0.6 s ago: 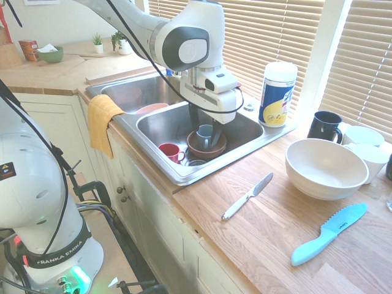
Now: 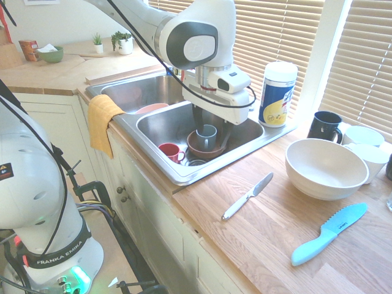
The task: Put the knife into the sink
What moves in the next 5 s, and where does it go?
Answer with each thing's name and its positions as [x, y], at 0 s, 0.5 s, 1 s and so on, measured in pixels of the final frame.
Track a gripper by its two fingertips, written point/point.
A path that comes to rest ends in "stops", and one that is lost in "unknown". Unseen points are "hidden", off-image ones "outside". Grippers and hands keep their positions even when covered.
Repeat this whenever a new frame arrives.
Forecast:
silver table knife: [248, 195] [248, 195] [248, 195] [248, 195] [248, 195] [248, 196] [248, 196] [247, 174] [230, 126] [215, 119] [214, 134]
gripper: [222, 146]/[203, 135] [234, 173]/[211, 159] [244, 192]/[220, 176] [251, 212]/[226, 195] [251, 216]/[227, 197] [246, 214]/[229, 201] [240, 211]/[232, 205] [236, 189]/[234, 188] [222, 135]/[221, 134] [207, 125]/[206, 124] [200, 143]/[200, 142]

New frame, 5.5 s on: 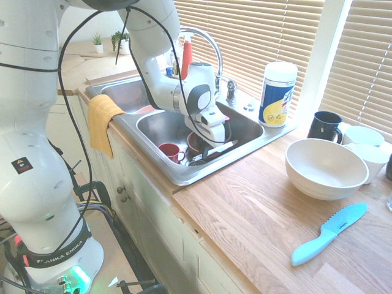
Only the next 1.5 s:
gripper: [205, 156]/[205, 155] [208, 168]/[207, 167] stops

